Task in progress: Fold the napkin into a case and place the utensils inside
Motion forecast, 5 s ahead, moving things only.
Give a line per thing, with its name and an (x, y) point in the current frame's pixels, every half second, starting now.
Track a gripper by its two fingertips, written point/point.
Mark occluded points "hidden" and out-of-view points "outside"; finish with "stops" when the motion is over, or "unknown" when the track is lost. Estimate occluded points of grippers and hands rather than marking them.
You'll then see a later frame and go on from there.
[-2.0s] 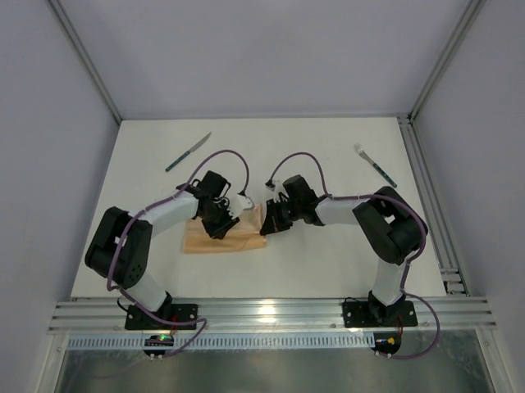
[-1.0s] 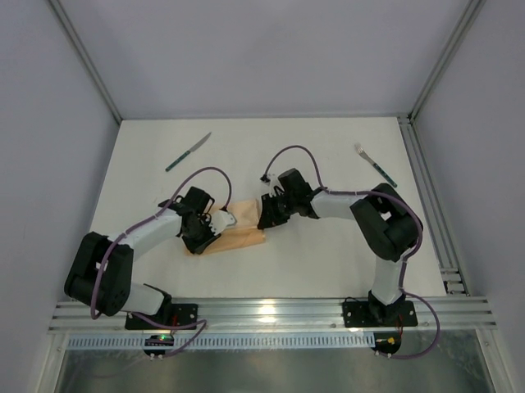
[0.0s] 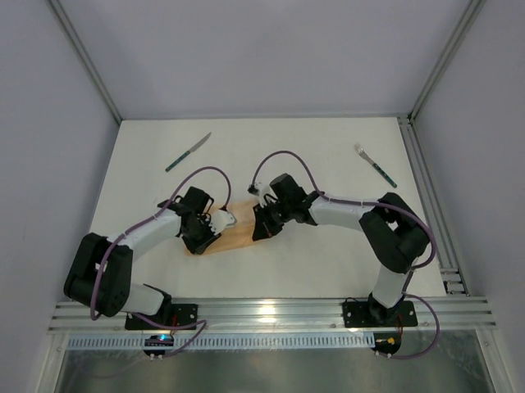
orange cloth napkin: (225, 227) (225, 226) (225, 226) (225, 226) (225, 226) (225, 227) (225, 227) (226, 229) (227, 230) (231, 232) (234, 236)
robot's left gripper: (200, 249)/(202, 253) (197, 247)/(200, 252) (191, 251)/(194, 256) (192, 242)/(197, 249) (189, 226)/(196, 235) (173, 207)/(186, 214) (185, 204)/(197, 210) (192, 213)/(194, 214) (199, 222)/(199, 222) (213, 245)/(213, 245) (213, 261)/(213, 261)
robot's right gripper: (254, 239)/(254, 239) (260, 236)/(260, 236) (260, 236)/(260, 236) (257, 228)/(257, 228) (254, 226)/(254, 226) (235, 221)/(238, 217) (240, 236)/(242, 233) (249, 233)/(250, 232) (251, 231)/(252, 230) (251, 228)/(251, 228) (251, 226)/(251, 226)

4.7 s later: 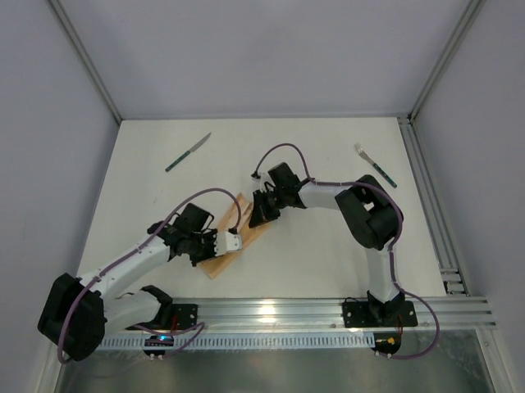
orange cloth napkin: (233, 235) (235, 237) (235, 236) (235, 236) (234, 237) (234, 239) (234, 241) (235, 243) (235, 247) (235, 250) (235, 254)
robot's left gripper: (212, 257)/(212, 257) (215, 264)/(215, 264) (213, 263)/(213, 263) (208, 260)/(208, 260) (208, 260)/(208, 260) (208, 259)/(208, 260) (207, 263)/(207, 263) (208, 255)/(210, 268) (206, 232)/(214, 250) (209, 249)/(209, 249) (203, 263)/(203, 263)
robot's right gripper: (251, 226)/(251, 226) (251, 225)/(251, 225) (255, 221)/(256, 221) (249, 187)/(258, 184) (244, 203)/(254, 201) (251, 208)/(251, 208) (252, 209)/(252, 209) (254, 213)/(254, 213) (261, 226)/(261, 226) (261, 224)/(261, 224) (267, 243)/(267, 243)

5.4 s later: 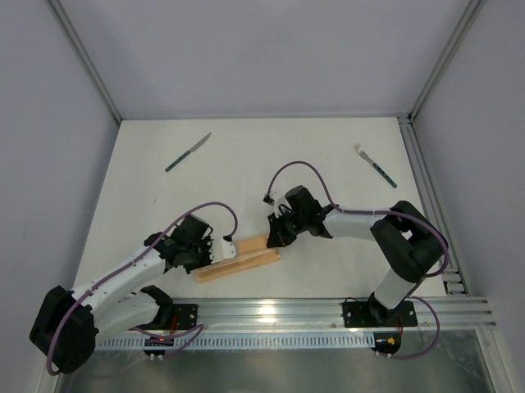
orange cloth napkin: (235, 258) (235, 258) (235, 256) (230, 255) (224, 254) (220, 255) (218, 258) stops
robot's left gripper: (201, 259)/(202, 263) (189, 248)/(193, 262) (163, 250)/(172, 263) (151, 240)/(163, 250) (148, 250)/(163, 264) (170, 229)/(176, 252) (223, 240)/(223, 258) (235, 237)/(240, 255) (236, 247)/(238, 259) (236, 251)/(236, 251) (235, 251)/(235, 251)
robot's right gripper: (268, 245)/(268, 245) (269, 244)/(269, 244) (267, 242)/(267, 242) (264, 240)/(264, 240) (253, 235)/(253, 235) (250, 238)/(250, 238) (250, 244)/(250, 244) (251, 247)/(251, 247) (251, 247)/(251, 247) (251, 241)/(256, 238) (260, 251)/(266, 250)

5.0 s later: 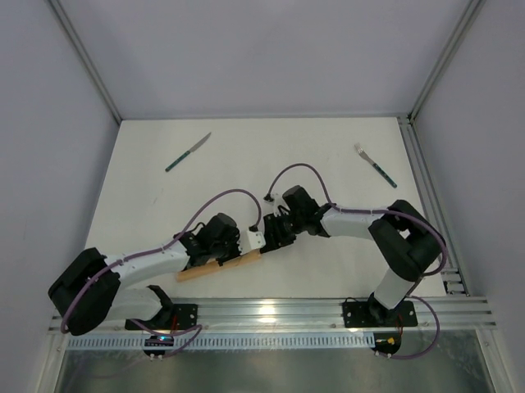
orange cloth napkin: (216, 259) (216, 259) (216, 265) (216, 265) (215, 267) (215, 269) (215, 269) (215, 269) (215, 269) (215, 268) (217, 265)
robot's left gripper: (235, 251)/(235, 251) (235, 251)/(235, 251) (232, 251)/(232, 251) (223, 248)/(223, 248) (229, 257)/(229, 258) (238, 265)/(238, 266) (240, 270)/(240, 271) (252, 261)/(252, 263) (234, 245)/(235, 249) (244, 248)/(245, 253) (249, 246)/(251, 253)
robot's right gripper: (261, 251)/(267, 249) (256, 252)/(260, 252) (258, 252)/(258, 252) (260, 249)/(260, 249) (257, 250)/(257, 250) stops

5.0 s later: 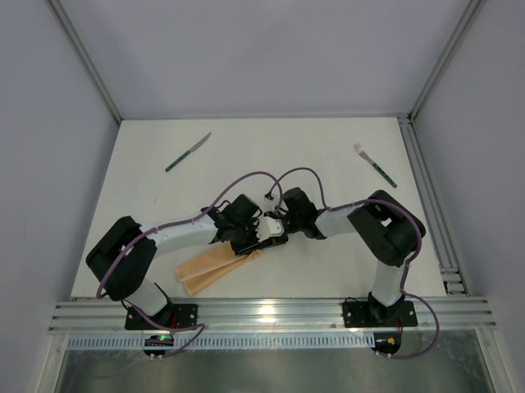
orange cloth napkin: (217, 265) (217, 265) (217, 264) (216, 264) (215, 264) (215, 264) (215, 264) (223, 265) (232, 268) (232, 268) (238, 266)
robot's left gripper: (249, 246)/(251, 253) (247, 248)/(249, 253) (245, 247)/(247, 252) (245, 247)/(247, 252) (242, 242)/(244, 251) (201, 246)/(204, 260) (198, 261)/(198, 262) (213, 271)/(213, 271) (221, 278)/(221, 280) (224, 278)/(224, 280) (231, 277)/(231, 279)
robot's right gripper: (254, 247)/(255, 247) (259, 238)/(264, 238) (247, 244)/(251, 244) (249, 244)/(250, 245) (249, 245)/(249, 245) (249, 245)/(249, 245) (249, 244)/(249, 244) (249, 239)/(249, 239) (249, 234)/(251, 234) (249, 230)/(255, 230) (250, 239)/(254, 238)

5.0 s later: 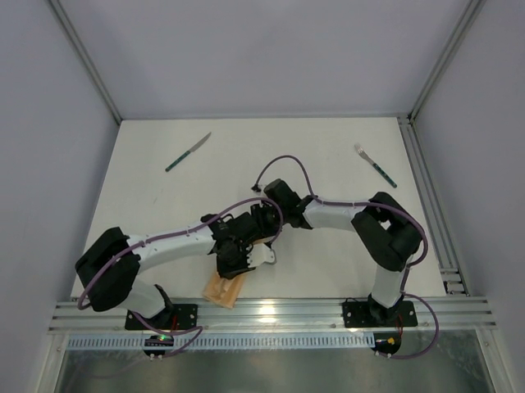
orange cloth napkin: (238, 266) (243, 262) (247, 260) (250, 259) (251, 257) (251, 254) (252, 252) (253, 254) (253, 254) (253, 252) (255, 250)
robot's left gripper: (231, 276)/(231, 279) (235, 277)/(236, 283) (245, 275)/(246, 277) (250, 274)/(250, 277) (250, 274)/(250, 278) (263, 260)/(265, 273) (229, 215)/(235, 222) (235, 205)/(244, 217) (241, 211)/(249, 222) (242, 211)/(252, 221) (247, 214)/(249, 216)
robot's right gripper: (249, 239)/(254, 238) (254, 232)/(254, 232) (251, 228)/(255, 227) (254, 234)/(255, 234) (244, 243)/(244, 243) (251, 244)/(251, 244) (252, 242)/(252, 242) stops

